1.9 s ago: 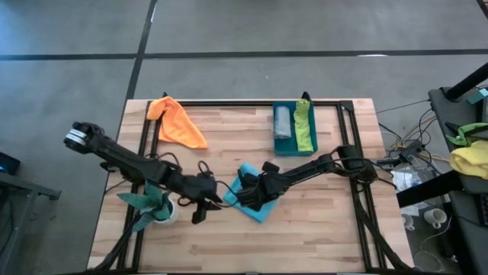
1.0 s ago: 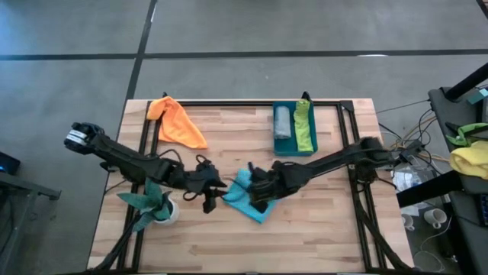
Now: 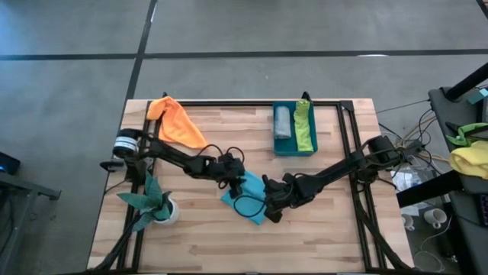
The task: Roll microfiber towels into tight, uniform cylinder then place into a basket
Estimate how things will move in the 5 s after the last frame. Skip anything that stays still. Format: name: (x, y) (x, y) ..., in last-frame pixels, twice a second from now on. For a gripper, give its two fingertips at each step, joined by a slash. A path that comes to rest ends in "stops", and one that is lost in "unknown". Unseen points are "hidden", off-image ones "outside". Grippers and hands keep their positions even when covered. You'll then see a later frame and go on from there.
robot's left gripper: (244, 174)/(245, 179) (243, 182)/(244, 187) (241, 194)/(241, 199) (241, 202)/(241, 207) (244, 202)/(244, 207) (242, 201)/(243, 206) (242, 202)/(242, 208) (238, 209)/(239, 214) stops
robot's right gripper: (270, 201)/(274, 195) (271, 201)/(274, 195) (263, 191)/(267, 184) (253, 188)/(258, 177) (253, 193)/(258, 180) (249, 198)/(253, 186) (254, 191)/(259, 179) (242, 191)/(247, 180) (244, 189)/(249, 178) (240, 196)/(244, 185) (244, 190)/(245, 183)

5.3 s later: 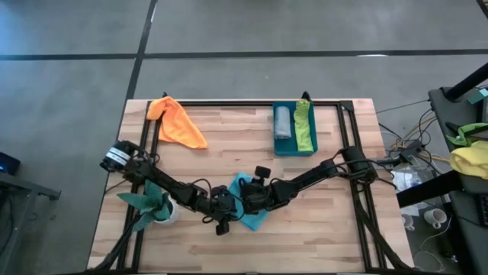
robot's right gripper: (247, 185)/(247, 183) (250, 179)/(250, 178) (250, 186)/(251, 183) (243, 190)/(247, 181) (245, 181)/(249, 175) (254, 174)/(254, 174) (247, 187)/(249, 182) (247, 191)/(250, 183) (259, 209)/(262, 197) (274, 219)/(278, 207) (270, 213)/(274, 201)

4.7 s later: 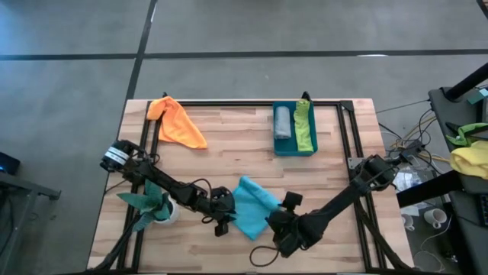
robot's right gripper: (274, 216)/(278, 204) (273, 210)/(277, 201) (283, 204)/(283, 203) (282, 209)/(284, 203) (278, 203)/(285, 192) (275, 191)/(283, 184) (272, 192)/(277, 187) (273, 190)/(274, 189) (279, 187)/(279, 187) (268, 196)/(269, 193) (262, 200)/(264, 195)

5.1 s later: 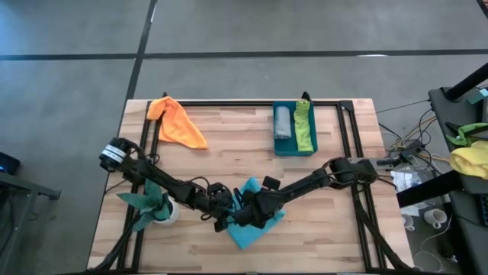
robot's left gripper: (233, 206)/(234, 212) (233, 204)/(234, 209) (235, 196)/(237, 201) (248, 187)/(249, 190) (250, 184)/(250, 184) (252, 180)/(252, 180) (239, 189)/(239, 189) (255, 195)/(255, 195) stops
robot's right gripper: (263, 200)/(264, 196) (264, 200)/(264, 200) (263, 201)/(263, 201) (262, 202)/(262, 202) (260, 202)/(261, 202) (260, 202)/(260, 202) (261, 201)/(261, 201) (262, 203)/(263, 203) (262, 204)/(262, 204) (259, 207)/(261, 202) (276, 203)/(276, 194)

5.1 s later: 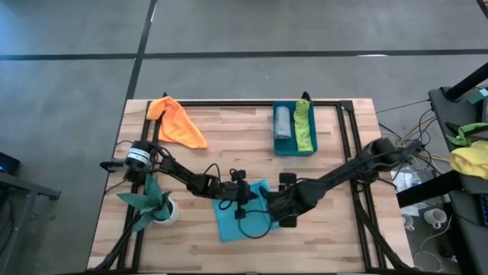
robot's left gripper: (258, 195)/(258, 195) (268, 198)/(268, 198) (263, 201)/(263, 202) (262, 203)/(262, 203) (262, 207)/(262, 207) (262, 207)/(262, 207) (258, 205)/(258, 205) (249, 206)/(249, 206) (254, 209)/(254, 209) stops
robot's right gripper: (280, 204)/(280, 195) (279, 208)/(278, 200) (270, 208)/(268, 201) (270, 207)/(269, 200) (272, 205)/(272, 199) (266, 206)/(265, 200) (274, 205)/(274, 198) (271, 209)/(270, 203) (268, 210)/(268, 204) (261, 211)/(261, 206) (256, 213)/(256, 208)

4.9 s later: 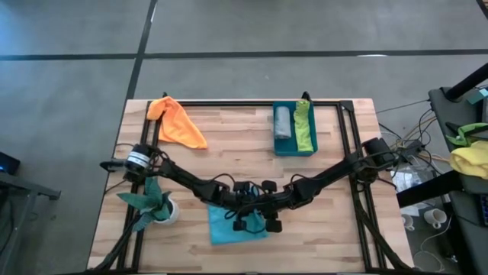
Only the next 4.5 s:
blue microfiber towel: (236, 215) (233, 215) (227, 215) stops
robot's left gripper: (255, 210)/(255, 210) (252, 206)/(252, 206) (245, 204)/(245, 210) (239, 208)/(238, 215) (244, 192)/(246, 198) (239, 187)/(240, 193) (239, 188)/(240, 194) (239, 189)/(240, 195) (239, 189)/(240, 195) (236, 188)/(236, 194)
robot's right gripper: (258, 213)/(257, 208) (251, 214)/(251, 209) (248, 213)/(248, 209) (248, 213)/(248, 209) (247, 213)/(247, 209) (245, 214)/(244, 209) (266, 209)/(266, 204) (259, 214)/(258, 209) (247, 222)/(246, 218) (247, 231)/(246, 227)

